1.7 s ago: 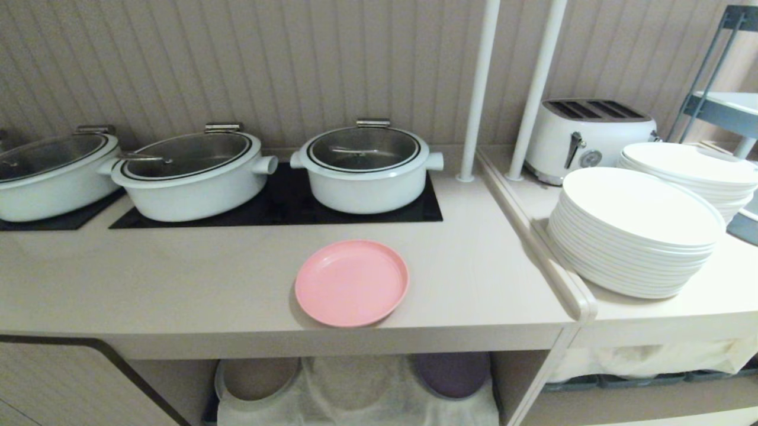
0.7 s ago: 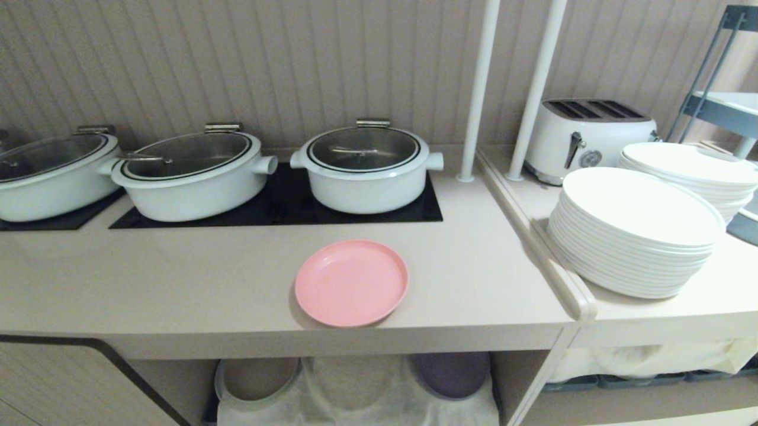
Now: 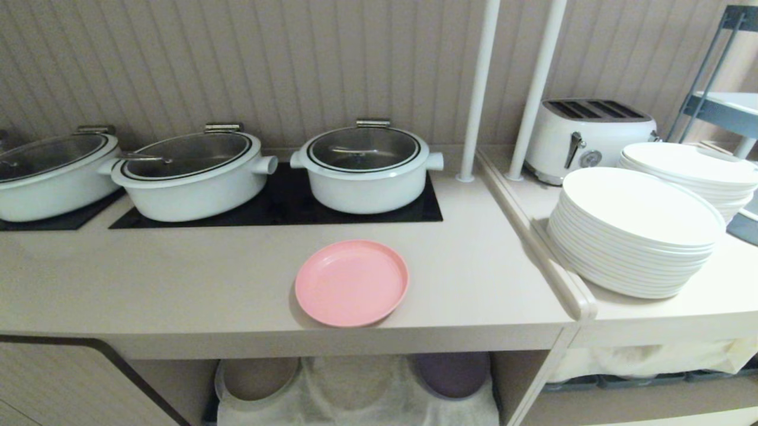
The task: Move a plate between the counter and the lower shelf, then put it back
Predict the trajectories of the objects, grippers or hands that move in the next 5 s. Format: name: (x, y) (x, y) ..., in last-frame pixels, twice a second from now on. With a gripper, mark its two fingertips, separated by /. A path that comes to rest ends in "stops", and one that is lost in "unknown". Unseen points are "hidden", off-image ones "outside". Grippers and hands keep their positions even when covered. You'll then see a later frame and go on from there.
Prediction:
robot's left gripper: outside outside outside outside (21, 313)/(24, 314) (155, 252)/(157, 252) (244, 239)/(246, 240) (280, 255)/(281, 255) (299, 267)/(301, 268) (288, 261)/(320, 267) (278, 263)/(324, 271)

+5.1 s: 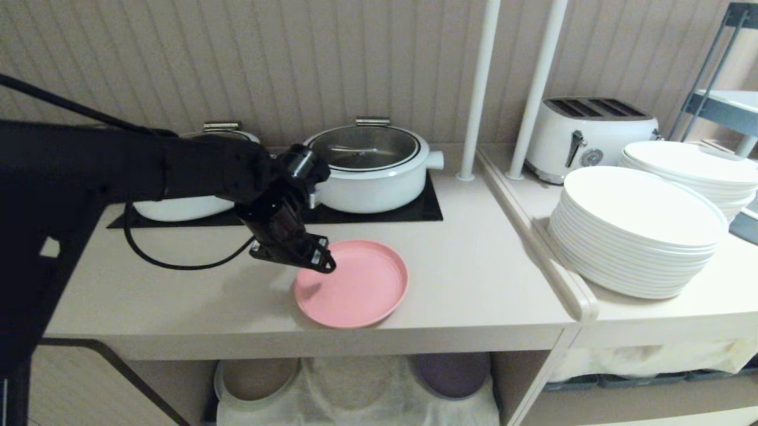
pink plate: (352, 283) (352, 283) (353, 282) (354, 281) (355, 280) (348, 285) (341, 290) (335, 304) (329, 313) (310, 329) (282, 355)
robot's left gripper: (280, 262)/(327, 271) (283, 266)/(333, 275) (279, 271)/(330, 280) (291, 273)/(321, 279) (302, 273)/(307, 274) (297, 271)/(301, 272) (286, 267)/(288, 267) (274, 289)/(277, 288) (264, 299)/(267, 298) (240, 318)/(243, 317) (204, 340)/(208, 339)

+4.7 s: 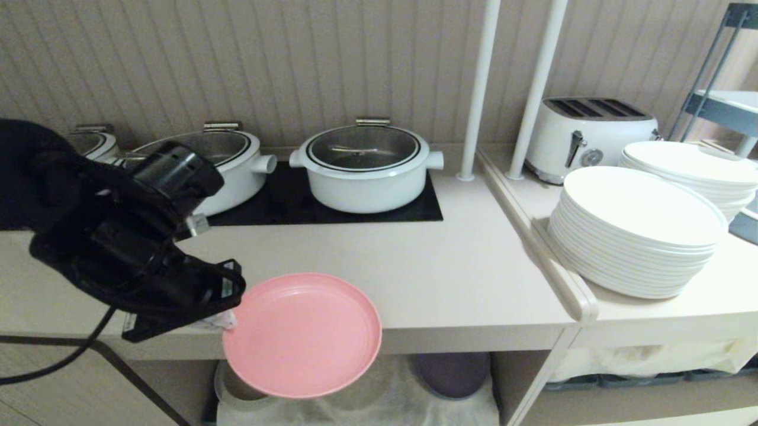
pink plate: (302, 335) (271, 365) (241, 396) (220, 419) (220, 424) (218, 425) (217, 425) (218, 425) (223, 425) stops
robot's left gripper: (227, 326)/(231, 324) (189, 356)/(194, 354) (138, 407)/(143, 404) outside outside outside outside outside outside outside outside

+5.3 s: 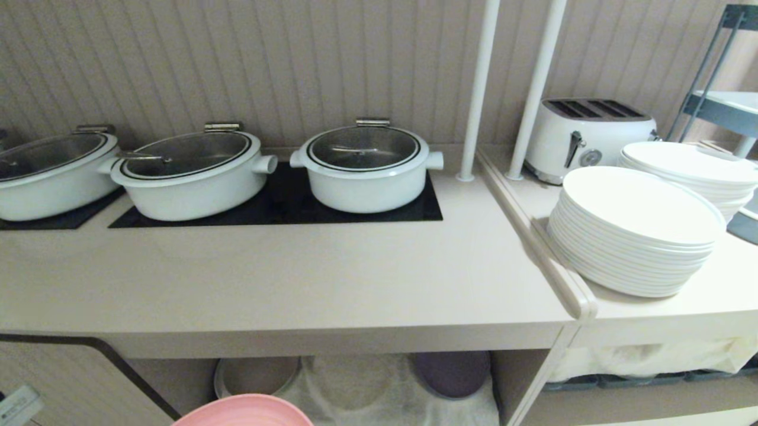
pink plate: (230, 425) (229, 425) (229, 425) (229, 425) (229, 425) (229, 425) (229, 425) (230, 425) (239, 425) (257, 415) (283, 392)
robot's left gripper: outside outside outside outside outside outside outside outside outside outside (202, 422)/(205, 419)

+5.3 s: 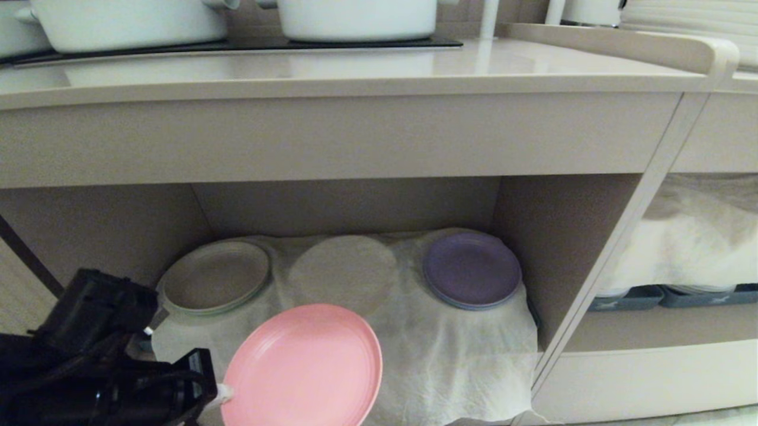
pink plate: (302, 372) (326, 340) (342, 316) (346, 299) (344, 287) (342, 285) (340, 279) stops
robot's left gripper: (228, 396)/(231, 394) (263, 356)/(266, 354) (285, 332)/(288, 330) (297, 319)/(299, 317) (297, 308)/(299, 306) (297, 303)/(298, 301) stops

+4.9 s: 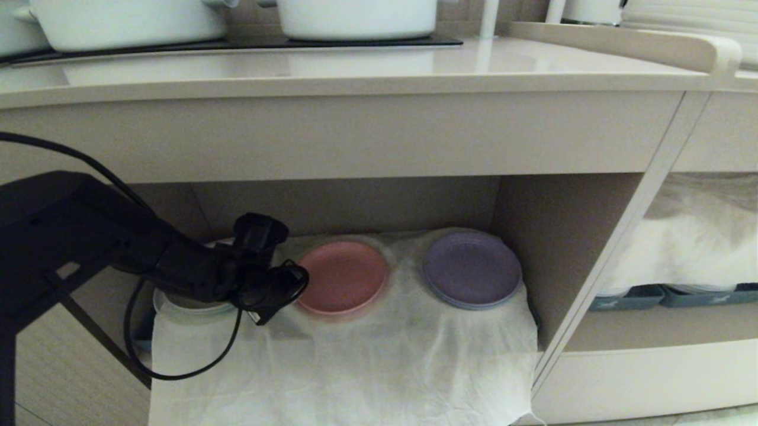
robot's left gripper: (297, 298)/(299, 296) (298, 297)/(299, 295) (288, 308)/(308, 287) (281, 314)/(311, 282) (276, 315)/(311, 278) (267, 328)/(306, 289) (258, 338)/(301, 296) (258, 340)/(285, 315) (263, 349)/(265, 348) (252, 369)/(253, 368) (235, 371)/(237, 370)

